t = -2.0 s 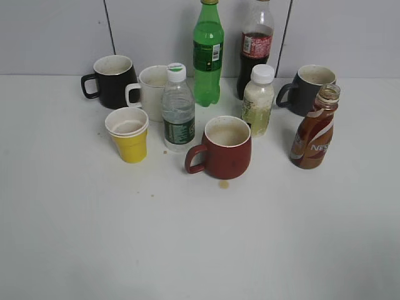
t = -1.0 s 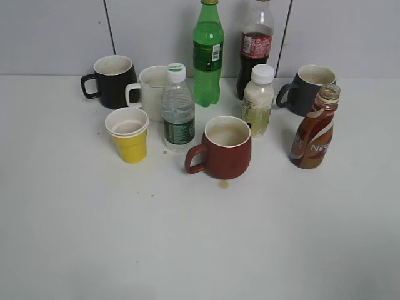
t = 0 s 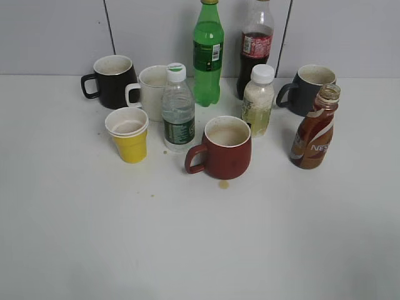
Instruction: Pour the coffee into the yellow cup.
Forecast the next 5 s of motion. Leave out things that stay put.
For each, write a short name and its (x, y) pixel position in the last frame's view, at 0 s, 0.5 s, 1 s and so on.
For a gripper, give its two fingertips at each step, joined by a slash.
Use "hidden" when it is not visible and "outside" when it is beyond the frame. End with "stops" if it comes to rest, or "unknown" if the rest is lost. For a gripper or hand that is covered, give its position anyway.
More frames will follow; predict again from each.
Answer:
yellow paper cup: (129, 134) (129, 134) (129, 134) (129, 134) (129, 134) (130, 133) (132, 129) (134, 126) (133, 125) (126, 121) (120, 124)
robot's left gripper: outside outside outside/(15, 76) (48, 122)/(70, 131) (75, 144)/(100, 158) (112, 138)/(134, 152) (126, 128)/(147, 141) (135, 121)/(155, 135) (139, 122)/(154, 132) (135, 119)/(149, 128) (126, 123)/(141, 132)
robot's right gripper: outside outside (389, 49)/outside (327, 113)/(362, 106) (314, 176)/(345, 166) (312, 175)/(343, 165) (312, 174)/(343, 164) (313, 174)/(344, 164) (310, 162)/(341, 153) (307, 151)/(339, 141) (296, 143)/(326, 135)

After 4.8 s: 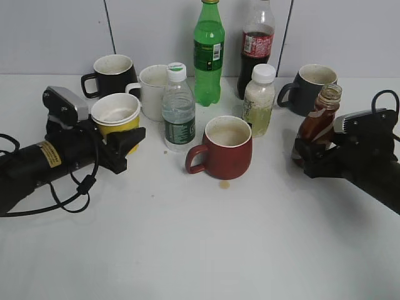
yellow paper cup: (118, 123) (124, 125) (129, 129) (129, 130) (129, 130) (129, 130) (148, 136) (162, 124) (171, 134) (178, 143) (181, 148)
brown Nescafe coffee bottle: (316, 129) (316, 127) (317, 126) (317, 125) (318, 124) (318, 102) (302, 61) (244, 63) (230, 69) (225, 74) (224, 78)
robot's left gripper: (128, 121)/(143, 130) (139, 127)/(151, 140) (144, 126)/(156, 140) (145, 127)/(156, 142) (145, 127)/(156, 142) (145, 127)/(156, 141) (164, 135)/(175, 150) (180, 120)/(192, 137) (189, 138)/(198, 157) (197, 138)/(206, 158) (200, 150)/(207, 172)
robot's right gripper: (300, 144)/(330, 136) (292, 138)/(320, 131) (288, 140)/(315, 134) (290, 139)/(317, 133) (291, 139)/(315, 133) (291, 124)/(314, 117) (272, 80)/(297, 63) (218, 94)/(237, 65) (218, 87)/(230, 52) (221, 87)/(227, 51) (223, 87)/(225, 51)

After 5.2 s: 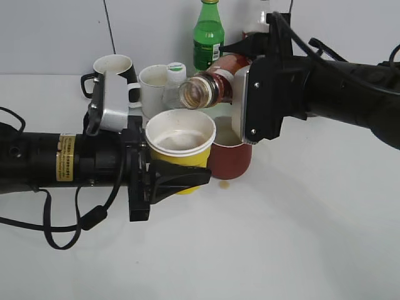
yellow paper cup: (181, 150) (187, 156) (188, 162) (188, 165) (189, 167) stops
brown Nescafe coffee bottle: (224, 79) (224, 81) (223, 84) (223, 86) stops
robot's left gripper: (202, 149)/(209, 172) (207, 154)/(214, 178) (208, 160)/(214, 184) (209, 163)/(214, 189) (210, 166)/(214, 192) stops

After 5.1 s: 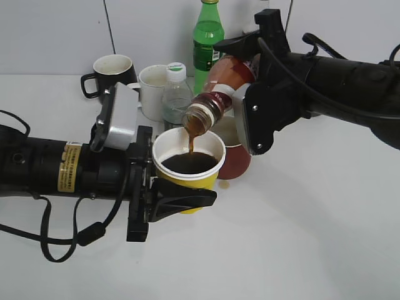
yellow paper cup: (189, 169) (189, 169) (181, 153) (142, 126) (132, 128) (123, 130) (121, 135) (125, 137) stops
brown Nescafe coffee bottle: (224, 89) (224, 77) (234, 42) (272, 32) (289, 56) (306, 81) (313, 106) (311, 120) (310, 122) (309, 124) (308, 126)
robot's left gripper: (210, 168)/(214, 194) (210, 168)/(214, 194) (204, 155)/(210, 178) (160, 125)/(169, 141) (131, 114)/(143, 126) (128, 122)/(141, 132) (131, 133)/(144, 142) (134, 136)/(147, 145) (128, 139)/(148, 151) (115, 141)/(138, 152) (101, 132)/(126, 143)
robot's right gripper: (226, 81)/(220, 47) (224, 78)/(223, 42) (222, 55)/(237, 17) (246, 46)/(277, 30) (294, 76)/(326, 69) (297, 98)/(327, 91) (289, 126)/(316, 120) (287, 136)/(313, 130) (287, 136)/(314, 130) (290, 134)/(317, 129) (283, 140)/(310, 137)

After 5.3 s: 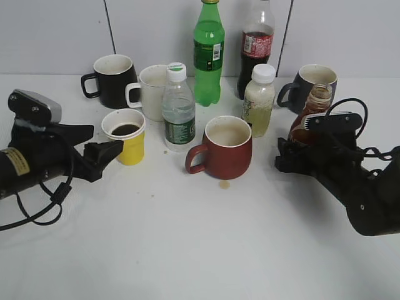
robot's left gripper: (94, 132)/(120, 144) (76, 127)/(104, 136) (22, 131)/(58, 134) outside/(11, 154) outside stops
robot's right gripper: (283, 143)/(315, 139) (289, 155)/(322, 151) (300, 175)/(335, 172) (334, 172)/(374, 167) outside outside stops

